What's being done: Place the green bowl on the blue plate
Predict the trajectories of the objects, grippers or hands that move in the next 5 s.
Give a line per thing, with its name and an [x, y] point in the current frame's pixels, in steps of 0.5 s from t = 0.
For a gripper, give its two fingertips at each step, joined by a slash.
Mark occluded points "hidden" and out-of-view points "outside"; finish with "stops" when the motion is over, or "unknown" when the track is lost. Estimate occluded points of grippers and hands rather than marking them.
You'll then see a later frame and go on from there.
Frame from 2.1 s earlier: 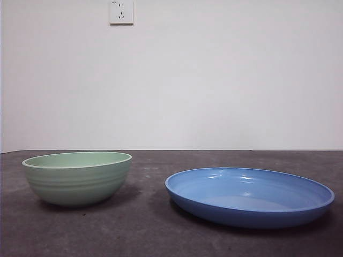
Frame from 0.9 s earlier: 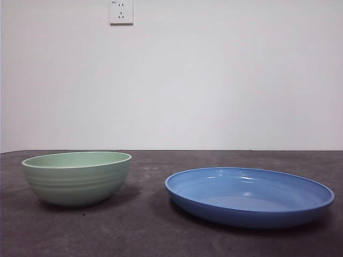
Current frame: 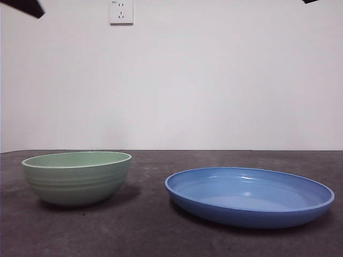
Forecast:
green bowl: [77, 178] [77, 178] [77, 178] [77, 178] [77, 178] [77, 178] [77, 178] [77, 178] [77, 178] [74, 177] [77, 168]
left gripper: [39, 18]/[43, 13] [65, 5]/[69, 1] [64, 9]/[70, 0] [51, 29]/[80, 0] [41, 40]/[75, 12] [11, 90]/[61, 67] [8, 154]/[63, 137] [10, 171]/[65, 155] [18, 178]/[60, 165] [29, 178]/[45, 173] [38, 167]/[42, 166]
right gripper: [302, 0]/[305, 3] [296, 0]/[300, 3] [296, 0]/[300, 4] [286, 0]/[311, 20] [285, 0]/[313, 23] stops

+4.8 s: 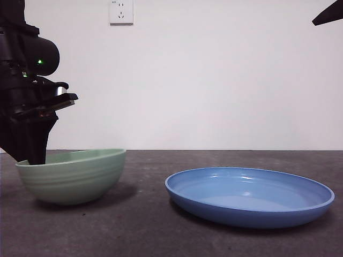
green bowl: [71, 176] [86, 158] [146, 130] [207, 156] [242, 173] [240, 177] stops
left gripper: [32, 176]/[37, 175] [45, 156]/[50, 155] [106, 126]/[110, 124] [161, 146]/[166, 145] [193, 160]/[198, 160] [184, 151]/[214, 149] [139, 38]/[176, 30] outside outside outside outside
right gripper: [285, 0]/[314, 24] [285, 0]/[314, 24] [285, 0]/[314, 24] [286, 0]/[314, 25] [286, 0]/[315, 25] [286, 0]/[315, 25] [287, 0]/[315, 26] [287, 0]/[315, 26] [287, 0]/[315, 26] [287, 0]/[315, 26] [290, 0]/[327, 37]

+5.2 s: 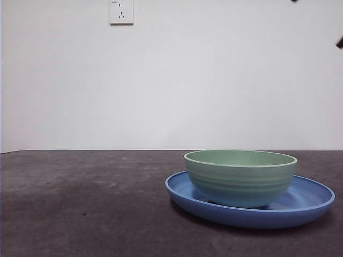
green bowl: [240, 178] [240, 178] [240, 178] [240, 178] [236, 177] [211, 156] [139, 136] [131, 148] [136, 172] [139, 175] [139, 175]
blue plate: [249, 198] [249, 198] [249, 198] [249, 198] [246, 196] [221, 174] [143, 154] [136, 166] [142, 191] [144, 193] [144, 193]
right gripper: [294, 1]/[338, 47] [298, 69]/[342, 89] [292, 127]/[328, 140] [285, 177]/[304, 184] [293, 189]/[297, 186] [269, 165]/[274, 163] [203, 149]/[208, 148] [198, 162]/[204, 161] [202, 170]/[216, 174] [202, 156]/[227, 169] outside

